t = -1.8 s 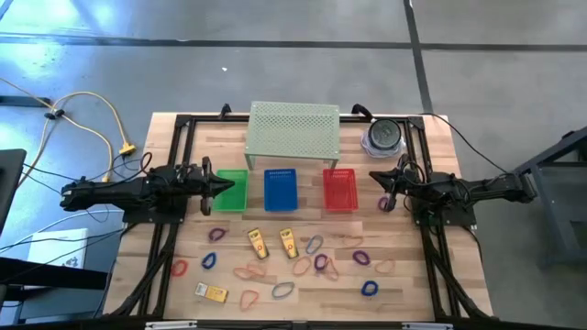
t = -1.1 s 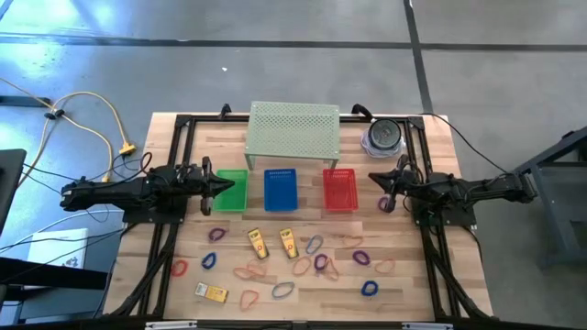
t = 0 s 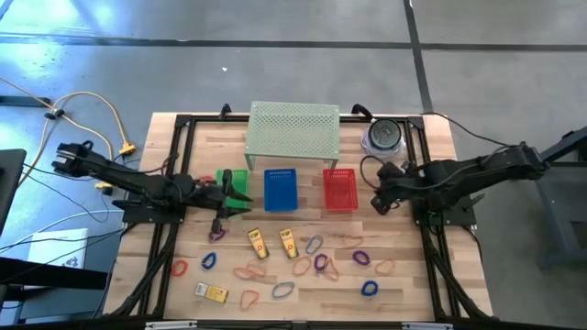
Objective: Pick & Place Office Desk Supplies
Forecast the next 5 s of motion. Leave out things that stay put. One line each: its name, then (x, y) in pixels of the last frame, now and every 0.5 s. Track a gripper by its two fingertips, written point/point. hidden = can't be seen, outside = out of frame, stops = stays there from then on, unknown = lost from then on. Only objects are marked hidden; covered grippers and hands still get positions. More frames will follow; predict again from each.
robot's right gripper: (373, 192)/(380, 185) (379, 207)/(390, 198) (375, 210)/(385, 201) (375, 214)/(383, 204) (376, 216)/(383, 207) (381, 210)/(381, 209) (397, 205)/(397, 205) (356, 208)/(356, 207) (339, 191)/(339, 191) (335, 190)/(336, 188) (329, 194)/(334, 184)

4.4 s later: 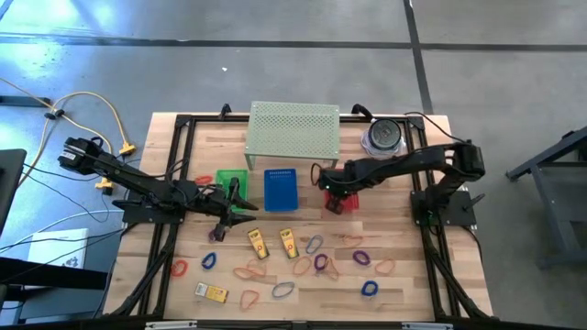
robot's right gripper: (336, 190)/(336, 189) (330, 193)/(335, 184) (342, 222)/(345, 213) (362, 240)/(364, 231) (359, 239)/(361, 232) (360, 237)/(362, 231) (354, 236)/(356, 229) (349, 238)/(350, 231) (348, 239)/(348, 232) stops

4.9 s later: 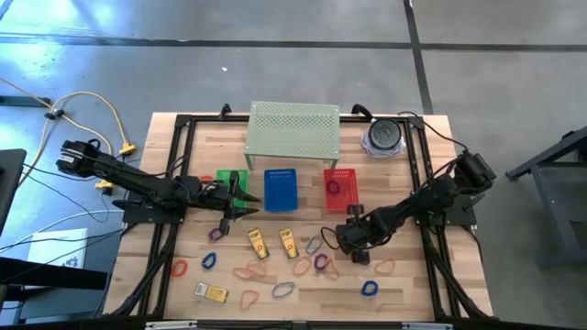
robot's left gripper: (261, 202)/(259, 211) (261, 202)/(259, 211) (261, 202)/(259, 211) (261, 202)/(259, 211) (266, 209)/(264, 218) (275, 205)/(274, 214) (279, 202)/(279, 211) (283, 203)/(281, 219) (290, 195)/(289, 211) (291, 198)/(290, 214) (291, 205)/(289, 219)
robot's right gripper: (347, 239)/(347, 231) (346, 242)/(345, 236) (345, 240)/(345, 240) (341, 236)/(341, 236) (323, 223)/(323, 223) (304, 212)/(304, 212) (296, 207)/(296, 207) (296, 205)/(296, 205) (294, 201)/(294, 201) (292, 195)/(292, 195) (292, 193)/(292, 193)

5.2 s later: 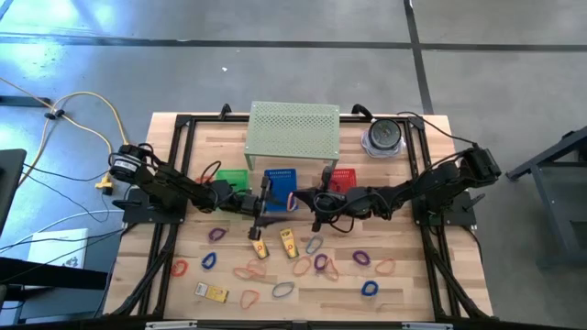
orange rubber band: (291, 201) (291, 204) (291, 207) (289, 202) (287, 191) (286, 186) (287, 197) stops
robot's left gripper: (291, 209)/(289, 219) (291, 212)/(290, 215) (291, 214)/(291, 214) (291, 208)/(291, 208) (285, 197)/(285, 197) (286, 188)/(286, 189) (285, 184)/(287, 192) (271, 205)/(269, 213) (258, 227)/(253, 235) (256, 234)/(251, 242) (259, 234)/(251, 248)
robot's right gripper: (292, 193)/(292, 193) (292, 194)/(292, 194) (292, 202)/(292, 202) (295, 212)/(297, 198) (302, 218)/(307, 204) (304, 218)/(307, 205) (303, 219)/(306, 207) (304, 220)/(307, 208) (304, 221)/(307, 208) (303, 226)/(305, 213) (302, 229)/(305, 217)

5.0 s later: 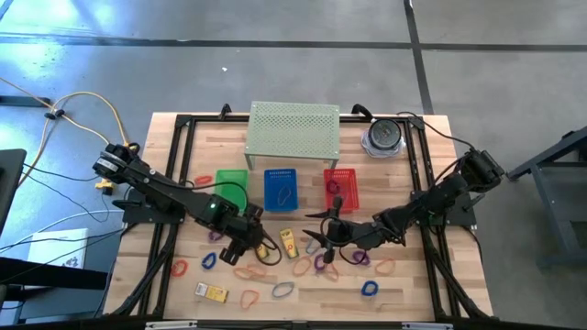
eraser in yellow sleeve: (259, 244) (259, 244) (259, 244) (259, 244) (259, 244) (263, 243) (271, 245) (270, 245) hidden hidden hidden
robot's left gripper: (259, 234)/(251, 248) (259, 230)/(250, 246) (260, 232)/(249, 245) (262, 233)/(250, 245) (263, 237)/(252, 249) (262, 232)/(251, 244) (261, 233)/(250, 244) (261, 232)/(252, 241) (260, 232)/(254, 239) (256, 229)/(251, 236) (243, 224)/(242, 232)
robot's right gripper: (302, 229)/(305, 217) (303, 229)/(305, 217) (303, 235)/(304, 222) (303, 237)/(304, 224) (304, 243)/(304, 230) stops

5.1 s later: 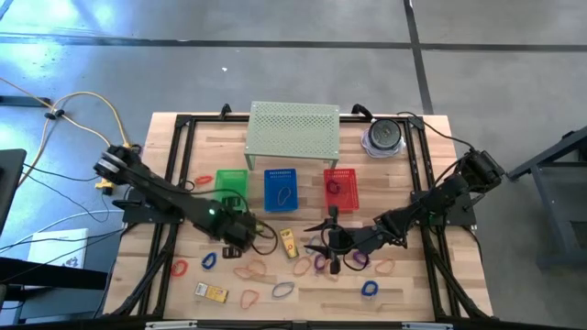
robot's left gripper: (242, 222)/(243, 231) (217, 194)/(223, 200) (217, 178)/(224, 183) (222, 184)/(228, 189) (222, 187)/(229, 192) (225, 187)/(232, 191) (224, 189)/(231, 194) (226, 189)/(233, 194) (225, 187)/(236, 196) (212, 187)/(222, 196) (197, 170)/(209, 177)

